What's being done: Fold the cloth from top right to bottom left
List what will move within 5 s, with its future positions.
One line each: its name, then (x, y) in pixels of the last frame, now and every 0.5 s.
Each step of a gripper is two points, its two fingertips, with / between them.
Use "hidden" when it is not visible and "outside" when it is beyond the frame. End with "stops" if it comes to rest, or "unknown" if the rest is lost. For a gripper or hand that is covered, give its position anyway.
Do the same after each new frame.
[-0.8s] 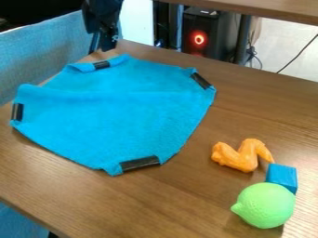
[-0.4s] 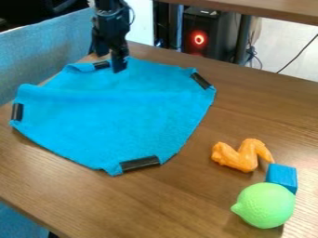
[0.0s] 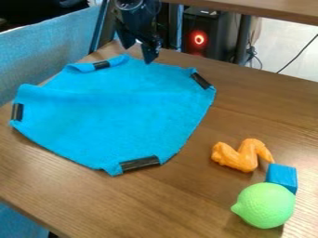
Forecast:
blue cloth with black taped corners: (114, 110) (114, 110) (114, 110) (114, 110) (115, 110) (116, 109) (115, 109) (111, 109) (100, 111) (86, 111) (72, 112)
black robot gripper: (127, 48)/(148, 63) (150, 50)/(181, 61) (170, 56)/(204, 63) (178, 70)/(211, 74) (184, 80)/(212, 82) (193, 87)/(211, 87) (187, 79)/(197, 77) (161, 67)/(170, 65) (110, 71)/(119, 69) (55, 80)/(64, 77) (19, 90)/(28, 90)

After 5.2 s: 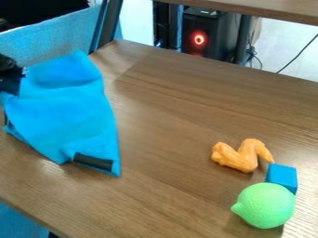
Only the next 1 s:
black robot gripper: (7, 95)/(16, 95) (7, 97)/(23, 101) (33, 59)/(61, 64)

